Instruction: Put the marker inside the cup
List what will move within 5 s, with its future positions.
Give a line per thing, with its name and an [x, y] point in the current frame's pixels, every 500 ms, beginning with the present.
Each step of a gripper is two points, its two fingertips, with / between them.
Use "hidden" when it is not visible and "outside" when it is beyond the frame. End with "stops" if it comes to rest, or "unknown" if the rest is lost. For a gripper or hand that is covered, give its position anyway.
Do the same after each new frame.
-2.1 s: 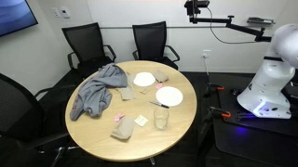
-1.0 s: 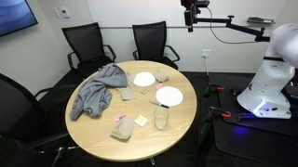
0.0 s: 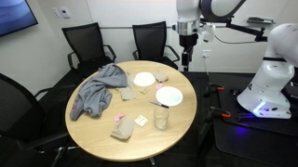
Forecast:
black and gray marker: [159, 104] [159, 104] [159, 104] [159, 104] [159, 104] [159, 104] [159, 104] [159, 103] [159, 101] [158, 99] [160, 90]
gripper: [189, 62]/[186, 70] [183, 76]/[179, 85] [176, 86]/[171, 95] [169, 89]/[163, 98] [164, 92]/[160, 102] [161, 97]/[158, 107] [158, 98]/[155, 106] [156, 100]/[154, 106] [154, 103]/[154, 104] [153, 100]/[152, 102] [155, 88]/[154, 90]

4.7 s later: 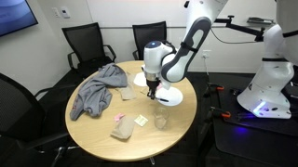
black and gray marker: [158, 98] [161, 85] [162, 82] [162, 86] [161, 92] [157, 94] [152, 95] [148, 95] stops
gripper: [153, 97]/[152, 99] [155, 84]/[155, 85] [156, 81]/[156, 83] [156, 85]/[156, 86] [155, 93]/[155, 94] [151, 95]/[152, 96] [146, 96]/[147, 96] [140, 96]/[141, 96] [141, 95]/[143, 95] [142, 95]/[145, 95] [143, 91]/[145, 91]

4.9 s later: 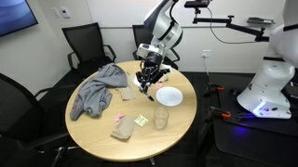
black and gray marker: [146, 94] [153, 92] [160, 95] [162, 99] [162, 102] [160, 102] [160, 106] [161, 113] stops
gripper: [142, 92]/[144, 92] [150, 88]/[152, 88] [158, 93]/[161, 93] [162, 99]/[165, 99] [160, 101]/[163, 101] [158, 103]/[160, 103] [158, 106]/[161, 106] [156, 109]/[165, 109] [150, 104]/[167, 105] [143, 92]/[161, 95] [134, 75]/[150, 80]

